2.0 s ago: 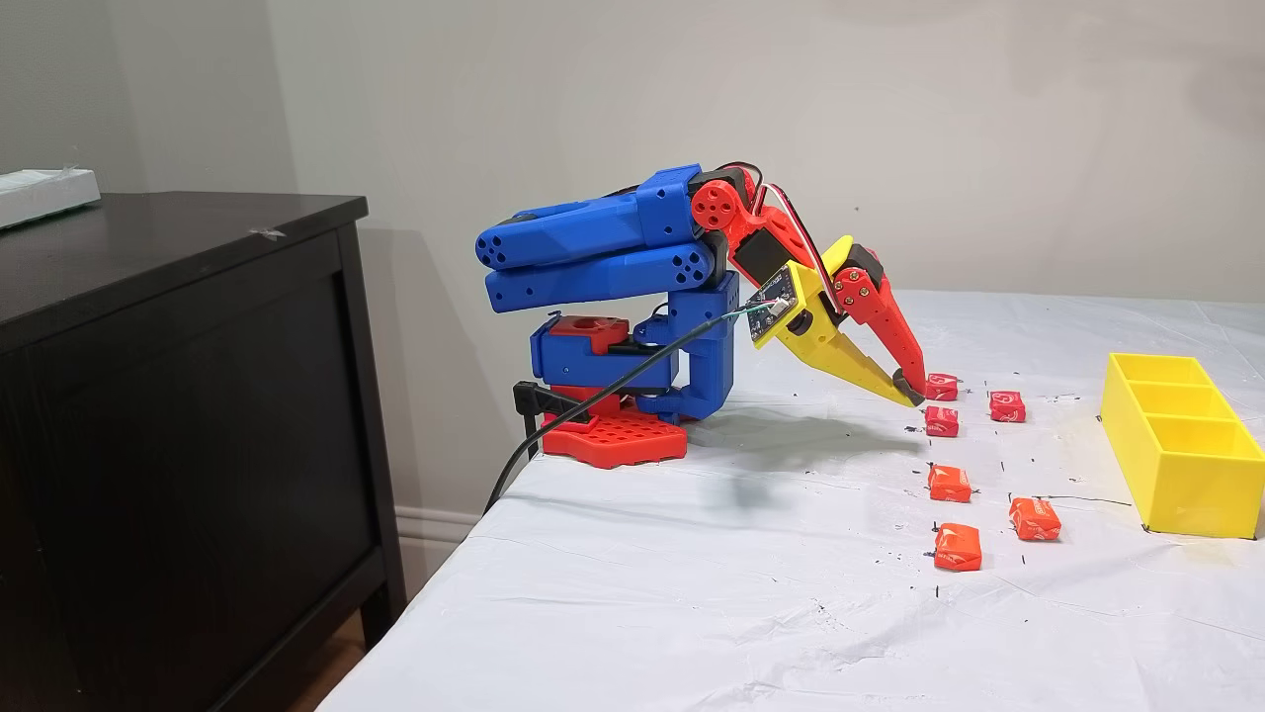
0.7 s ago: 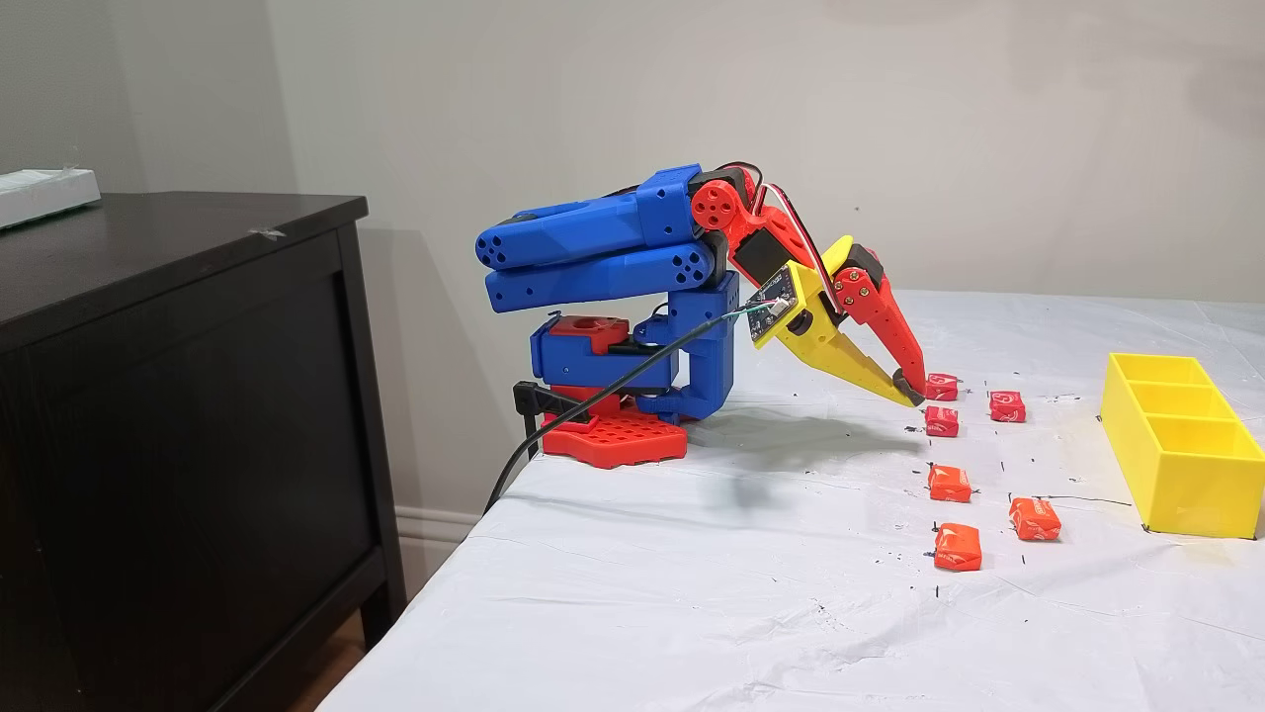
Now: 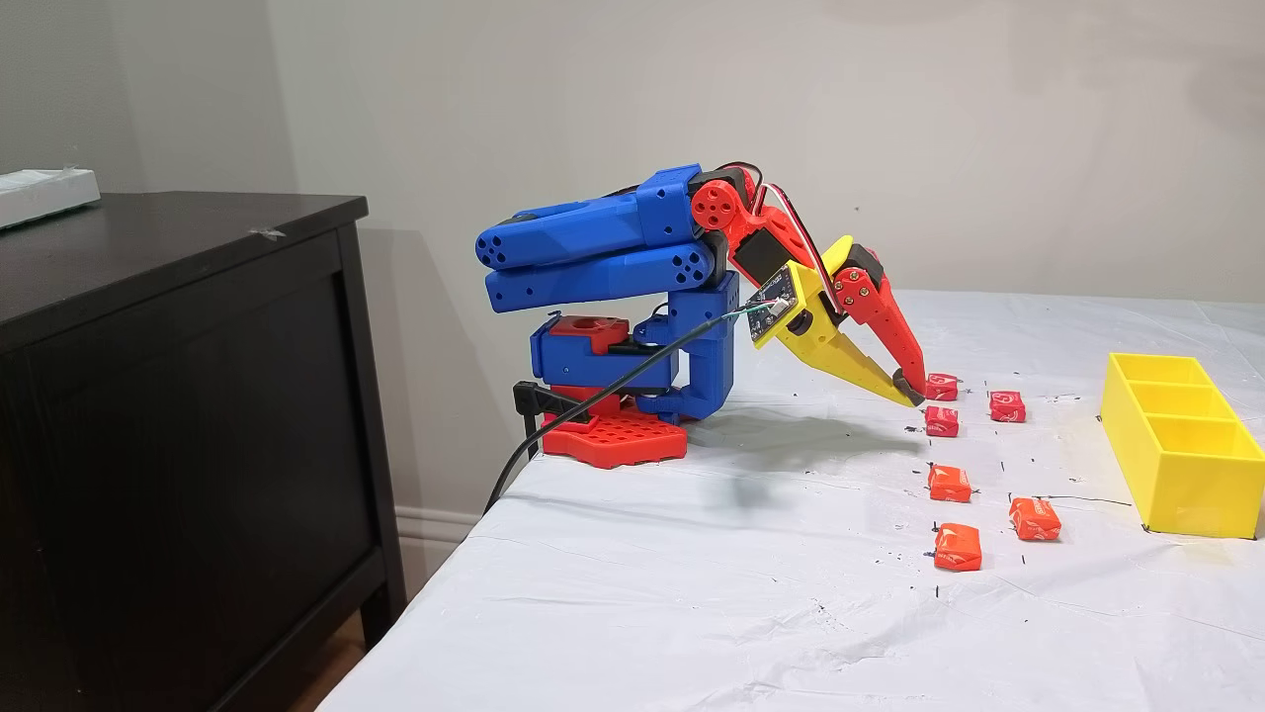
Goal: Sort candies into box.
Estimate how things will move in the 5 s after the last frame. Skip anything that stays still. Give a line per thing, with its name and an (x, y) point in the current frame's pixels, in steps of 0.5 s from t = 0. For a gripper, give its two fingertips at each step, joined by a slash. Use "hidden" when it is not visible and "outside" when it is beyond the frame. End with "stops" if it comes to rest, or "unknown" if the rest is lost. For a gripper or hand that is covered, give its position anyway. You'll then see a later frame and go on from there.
yellow and red gripper: (915, 405)/(923, 400) (915, 405)/(923, 400) (903, 388)/(912, 383) (891, 345)/(901, 342) (895, 313)/(906, 311) (911, 308)/(934, 303) (911, 335)/(963, 325) (911, 362)/(991, 347) (911, 382)/(1006, 366) (909, 396)/(996, 384) (907, 396)/(992, 382)

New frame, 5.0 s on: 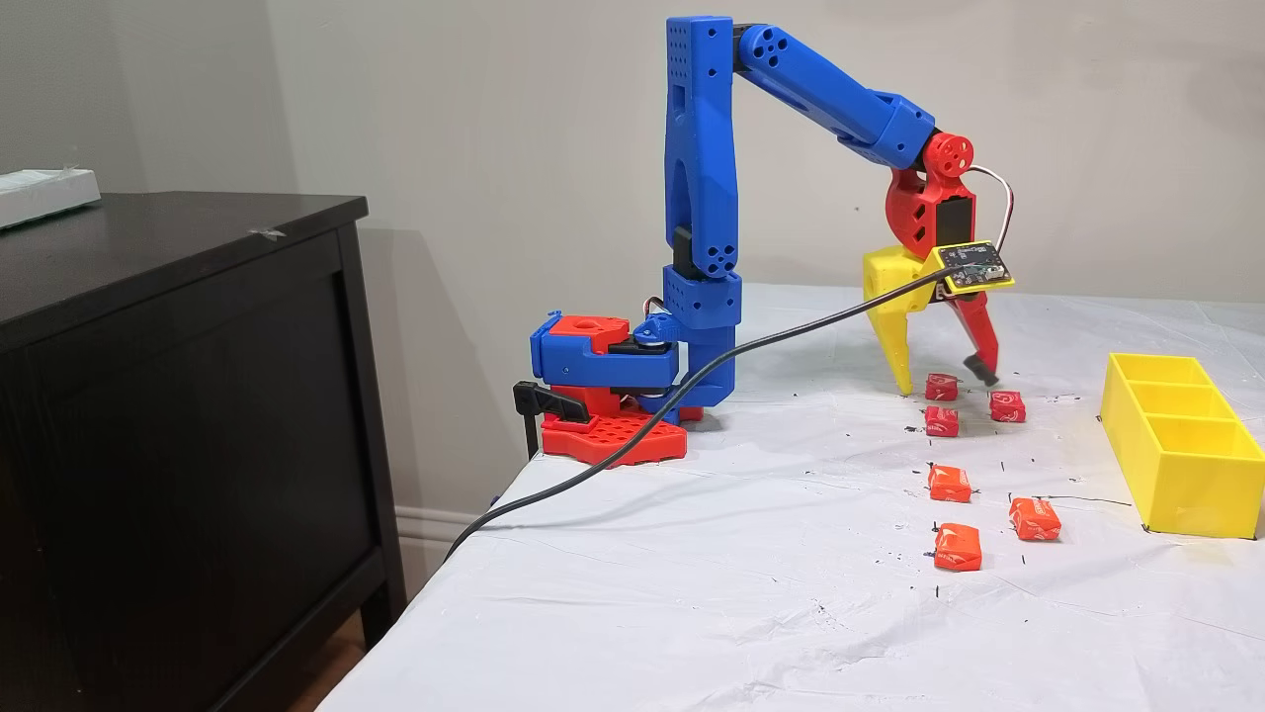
red wrapped candy: (941, 388) (939, 388) (967, 346) (1072, 286) (1150, 280) (1149, 313) (1146, 336) (1150, 340) hidden hidden hidden
yellow and red gripper: (907, 396)/(992, 382) (921, 392)/(957, 388) (950, 353)/(984, 343) (1055, 294)/(1093, 276) (1132, 288)/(1174, 267) (1131, 319)/(1173, 302) (1129, 342)/(1172, 326) (1130, 349)/(1184, 324) (1104, 358)/(1172, 327) (1049, 367)/(1122, 348) (993, 376)/(1071, 370)

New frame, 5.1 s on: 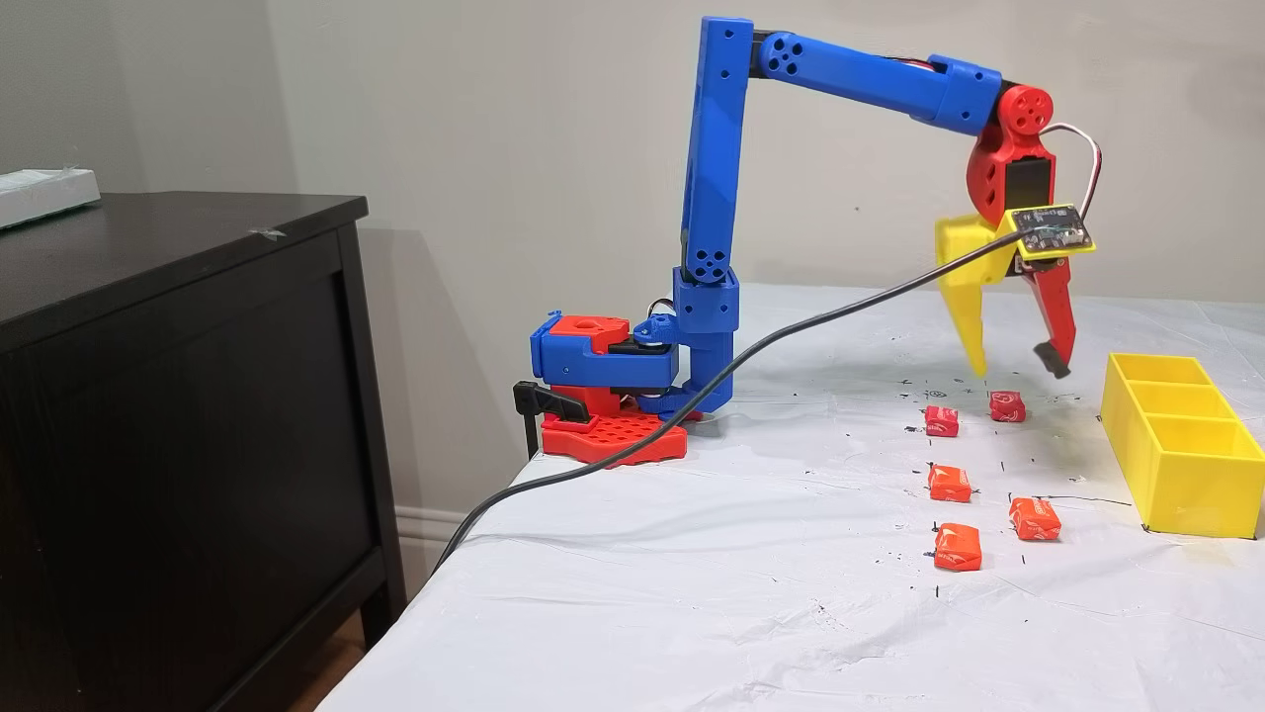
red wrapped candy: (1006, 405) (1006, 405) (1006, 405) (1006, 394) (1113, 319) (1168, 306) (1172, 344) (1176, 364) hidden hidden hidden
yellow and red gripper: (982, 378)/(1061, 374) (978, 396)/(1048, 396) (982, 409)/(1046, 411) (986, 408)/(1028, 400) (1096, 338)/(1133, 324) (1152, 325)/(1190, 311) (1154, 362)/(1194, 352) (1158, 380)/(1198, 370) (1150, 374)/(1257, 358) (1076, 357)/(1107, 353) (1015, 371)/(1053, 368)

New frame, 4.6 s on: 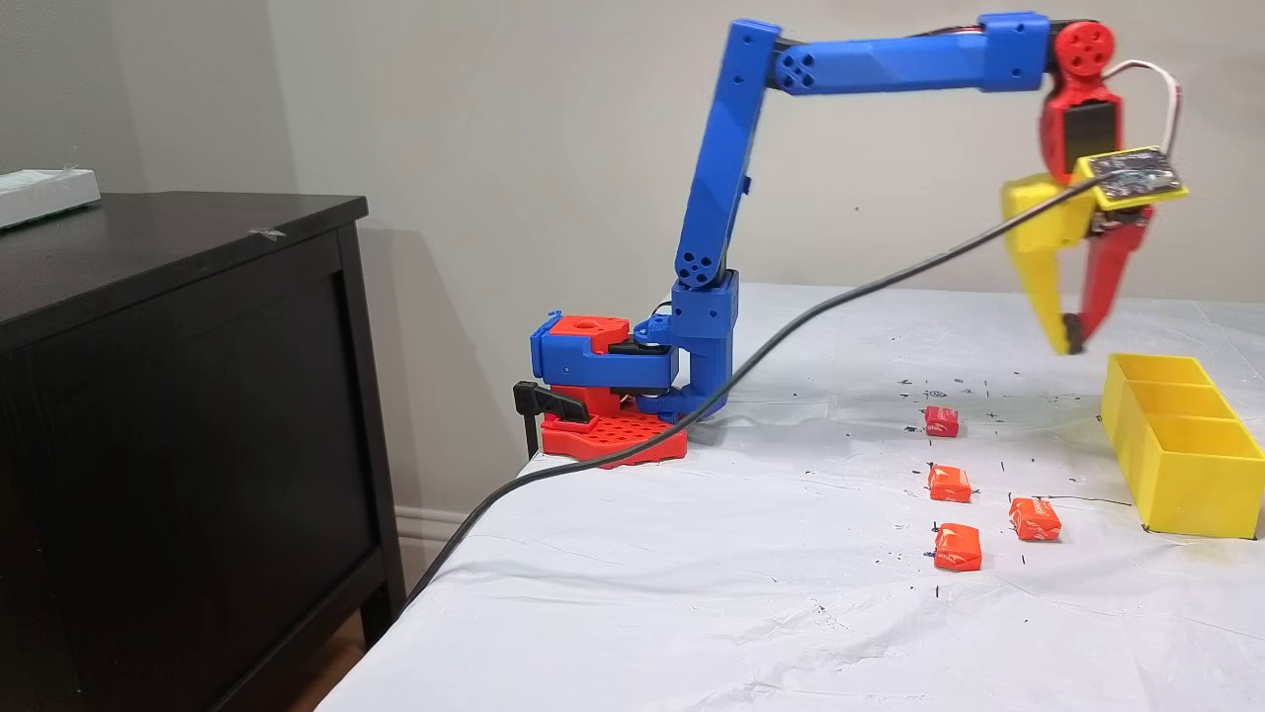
red wrapped candy: (941, 421) (941, 421) (941, 421) (941, 421) (943, 421) (954, 421) (983, 383) (1080, 374) (1179, 382) (1188, 409) hidden
yellow and red gripper: (1061, 354)/(1077, 352) (1003, 375)/(1047, 372) (944, 395)/(1016, 392) (921, 415)/(1002, 413) (923, 427)/(1000, 426) (933, 429)/(985, 428) (961, 392)/(998, 387) (1060, 389)/(1102, 379) (1159, 403)/(1207, 387) (1166, 429)/(1216, 413) (1162, 419)/(1257, 407)

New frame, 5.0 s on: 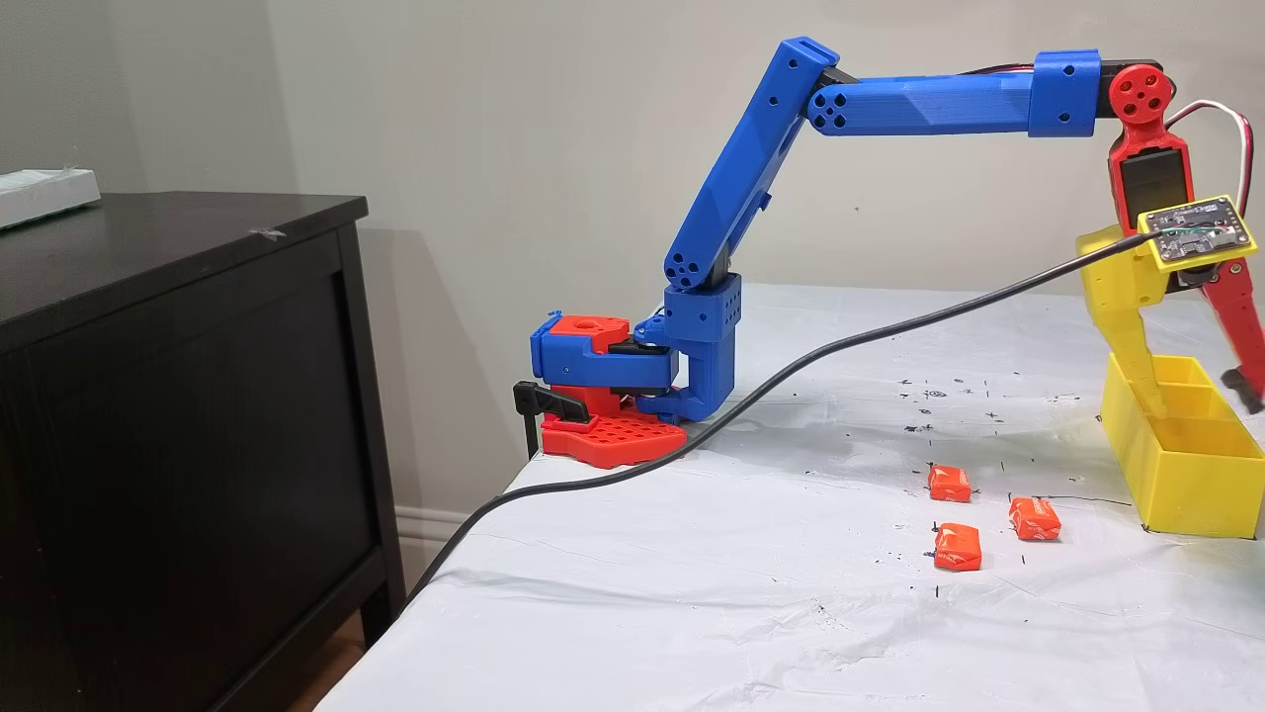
orange wrapped candy: (949, 483) (949, 483) (949, 483) (949, 483) (949, 483) (949, 483) (949, 483) (949, 483) (948, 482) (962, 449) (1000, 370)
yellow and red gripper: (1162, 419)/(1257, 407) (1077, 429)/(1168, 426) (991, 439)/(1079, 446) (922, 450)/(1009, 463) (919, 464)/(1014, 475) (909, 475)/(1005, 487) (900, 484)/(991, 497) (914, 490)/(1001, 499) (925, 496)/(993, 500) (945, 465)/(990, 465) (984, 388)/(1030, 382)

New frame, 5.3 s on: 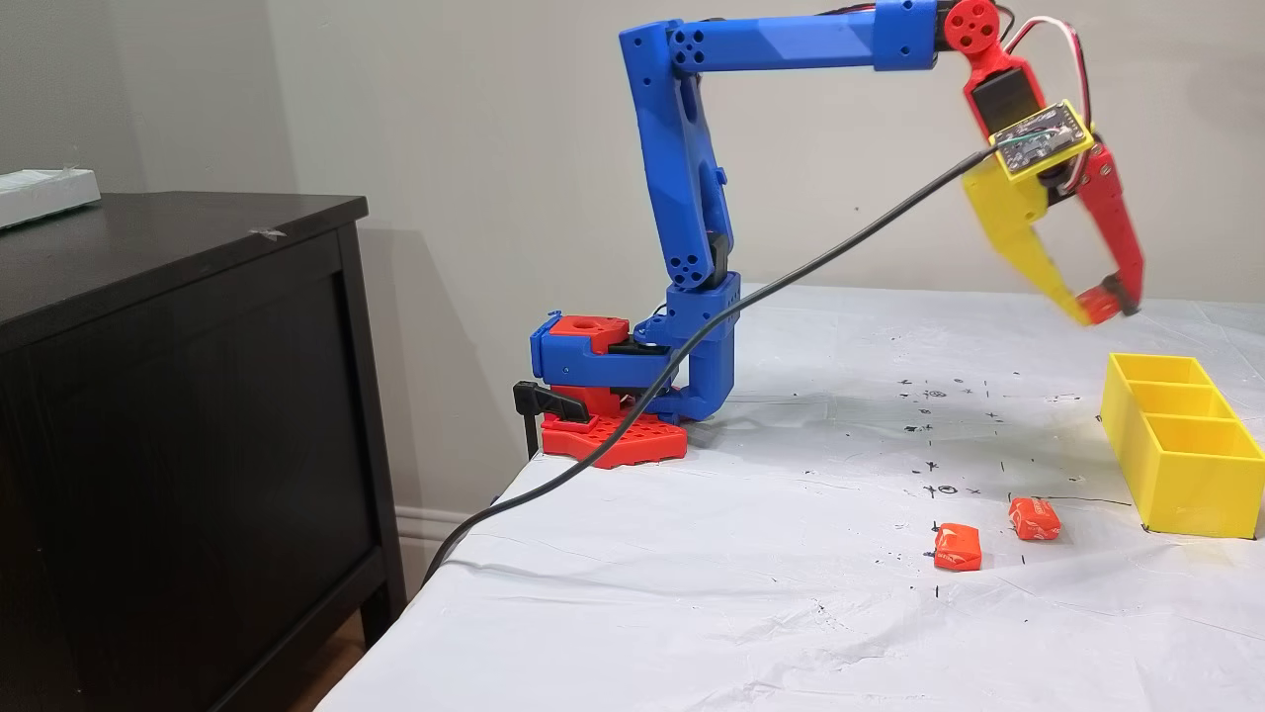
orange wrapped candy: (1099, 303) (1129, 332) (1138, 338) (1150, 336) hidden hidden hidden hidden hidden hidden hidden
yellow and red gripper: (1085, 324)/(1131, 311) (1117, 352)/(1158, 342) (1127, 356)/(1170, 348) (1138, 356)/(1179, 346) (1126, 365)/(1195, 348) (1105, 343)/(1130, 335) (1053, 389)/(1069, 384) (1026, 448)/(1050, 445) (1018, 483)/(1088, 480) (1009, 504)/(1093, 501) (1010, 516)/(1085, 514)

